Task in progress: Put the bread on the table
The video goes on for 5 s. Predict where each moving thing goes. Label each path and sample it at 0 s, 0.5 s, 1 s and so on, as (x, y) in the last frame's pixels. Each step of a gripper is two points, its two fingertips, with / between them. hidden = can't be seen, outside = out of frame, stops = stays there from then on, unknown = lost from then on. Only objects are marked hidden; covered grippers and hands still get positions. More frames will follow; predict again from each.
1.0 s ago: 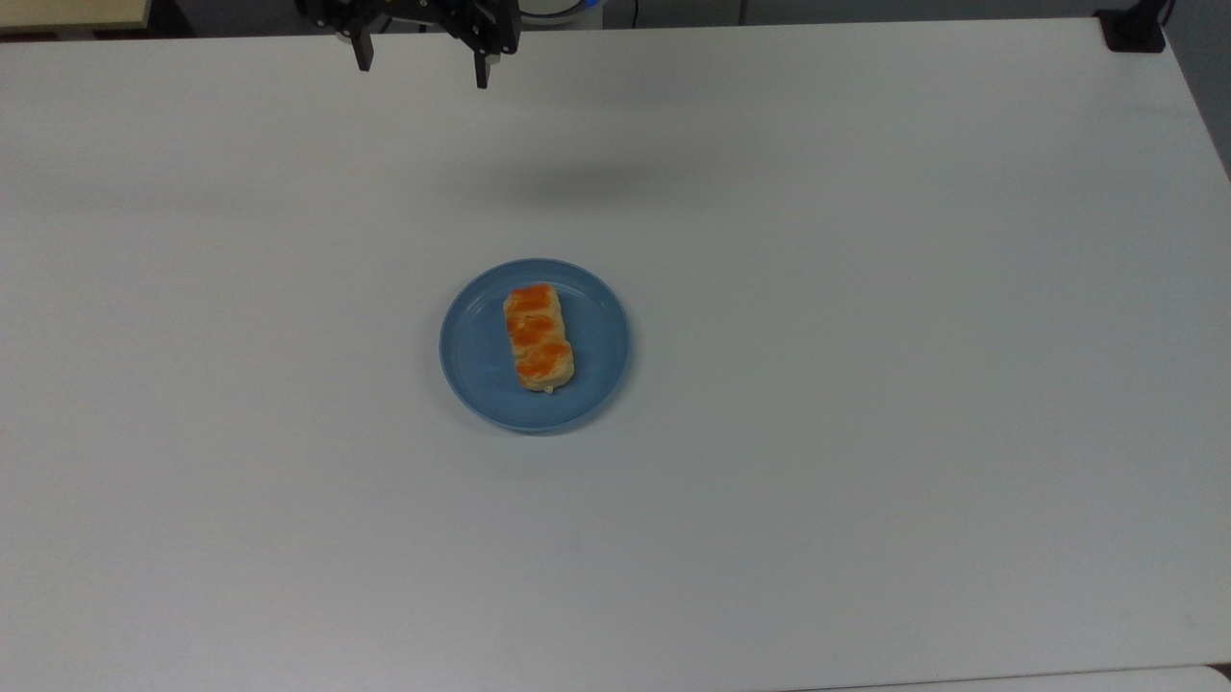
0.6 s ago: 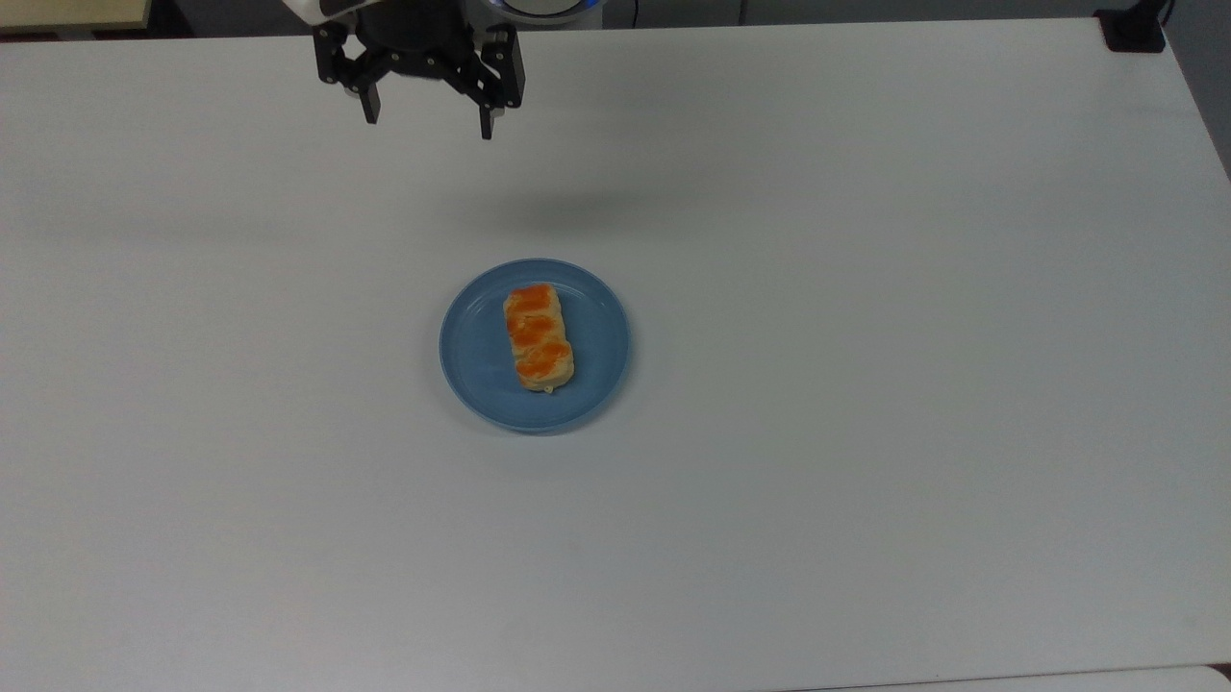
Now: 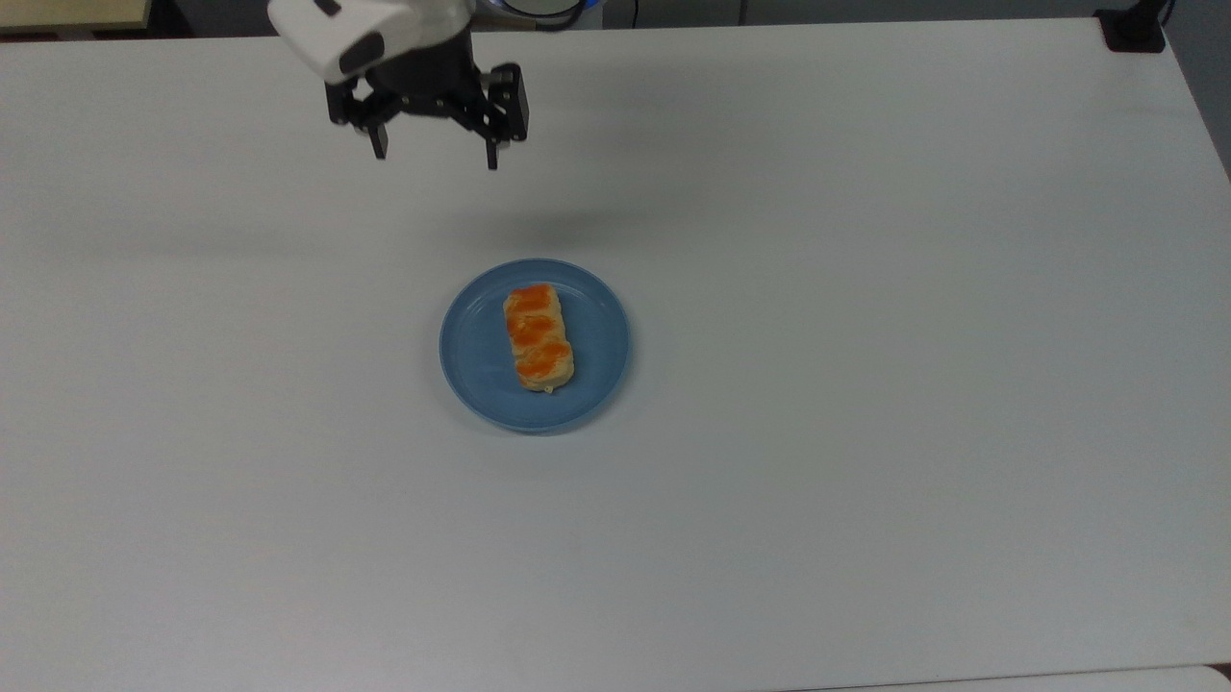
golden bread loaf: (539, 338) (539, 338) (539, 338) (539, 338) (534, 338) (432, 308) (303, 319) (284, 330) stops
gripper: (388, 155)/(487, 164) (440, 276)/(529, 278) (499, 328)/(582, 336) (497, 333)/(571, 336) (515, 339)/(554, 341) (429, 301)/(461, 301) (269, 304)/(303, 306) (243, 325)/(320, 328) (276, 256)/(373, 265) (435, 111)/(539, 128) (439, 104)/(543, 122)

